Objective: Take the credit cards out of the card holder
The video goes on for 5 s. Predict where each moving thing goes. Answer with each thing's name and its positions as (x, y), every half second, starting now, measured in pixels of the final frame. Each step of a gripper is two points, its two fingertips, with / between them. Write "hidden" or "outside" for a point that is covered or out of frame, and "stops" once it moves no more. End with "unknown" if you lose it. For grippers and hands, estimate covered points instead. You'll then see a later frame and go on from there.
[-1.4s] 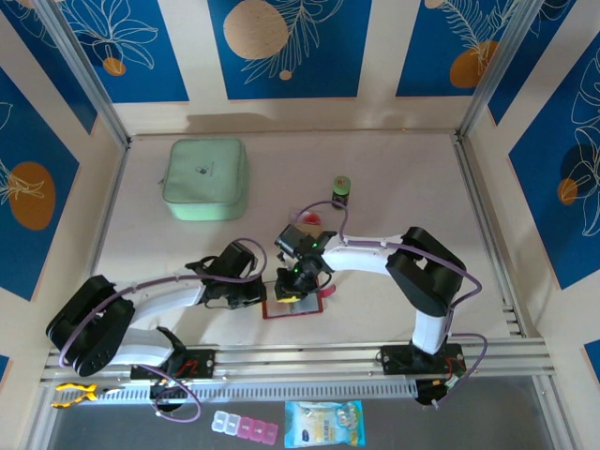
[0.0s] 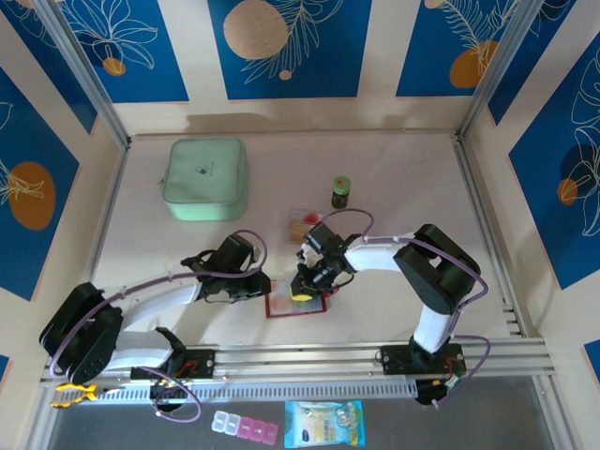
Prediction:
robot's left gripper: (265, 285)/(269, 284) (274, 285)/(281, 282) (278, 287)/(284, 284) (281, 284)/(287, 282) (296, 280)/(300, 278) (308, 282)/(313, 281) (313, 281)/(320, 279) (307, 272)/(315, 269) (275, 274)/(281, 271) (269, 285)/(271, 284) (270, 290)/(271, 290)
robot's right gripper: (297, 289)/(299, 290) (297, 289)/(299, 290) (297, 289)/(299, 290) (297, 276)/(301, 278) (311, 262)/(316, 264) (321, 265)/(327, 267) (322, 264)/(328, 267) (320, 267)/(326, 269) (302, 281)/(307, 283) (292, 284)/(297, 285) (291, 286)/(296, 287)

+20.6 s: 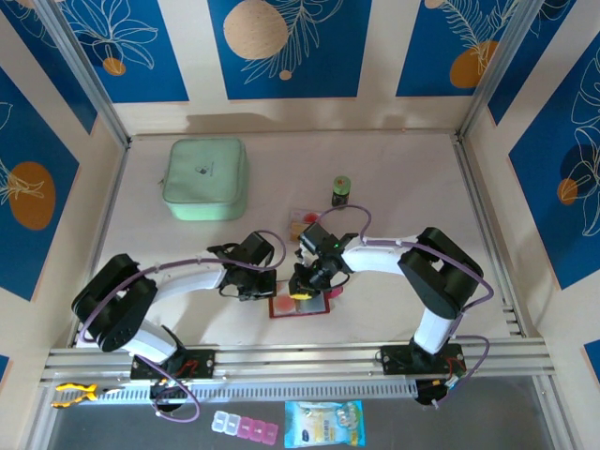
red and white credit card: (284, 298) (284, 298) (284, 298) (284, 298) (284, 298) (284, 298) (284, 297) (288, 295) (301, 289) (313, 254) (313, 221)
robot's left gripper: (273, 290)/(273, 290) (273, 290)/(273, 290) (273, 290)/(273, 290) (273, 290)/(273, 290) (273, 290)/(273, 290) (273, 290)/(273, 290) (273, 290)/(273, 290) (273, 290)/(273, 290) (273, 290)/(273, 290) (272, 278)/(277, 277) (252, 271)/(261, 270)
robot's right gripper: (295, 287)/(299, 288) (296, 288)/(298, 288) (296, 286)/(298, 287) (296, 282)/(297, 283) (299, 288)/(301, 289) (296, 289)/(299, 290) (294, 289)/(297, 290) (298, 286)/(298, 286) (313, 281)/(314, 281) (331, 247)/(331, 247) (329, 211)/(329, 211)

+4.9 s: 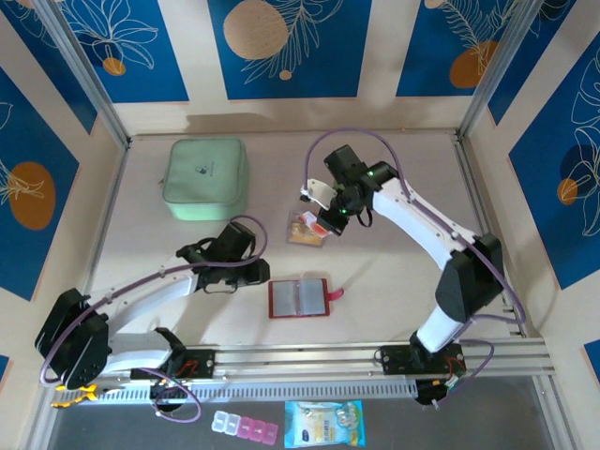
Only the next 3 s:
red and white credit card: (314, 224) (311, 210) (309, 213) stops
robot's left gripper: (256, 270)/(264, 269) (240, 273)/(249, 271) (232, 275)/(244, 273) (196, 265)/(230, 261) (163, 239)/(200, 236) (160, 231)/(194, 228) (171, 217)/(204, 215)
robot's right gripper: (330, 216)/(330, 215) (326, 199)/(326, 199) (326, 203)/(327, 200) (336, 211)/(346, 192) (366, 224)/(396, 212) (386, 211)/(417, 212) (389, 207)/(419, 210)

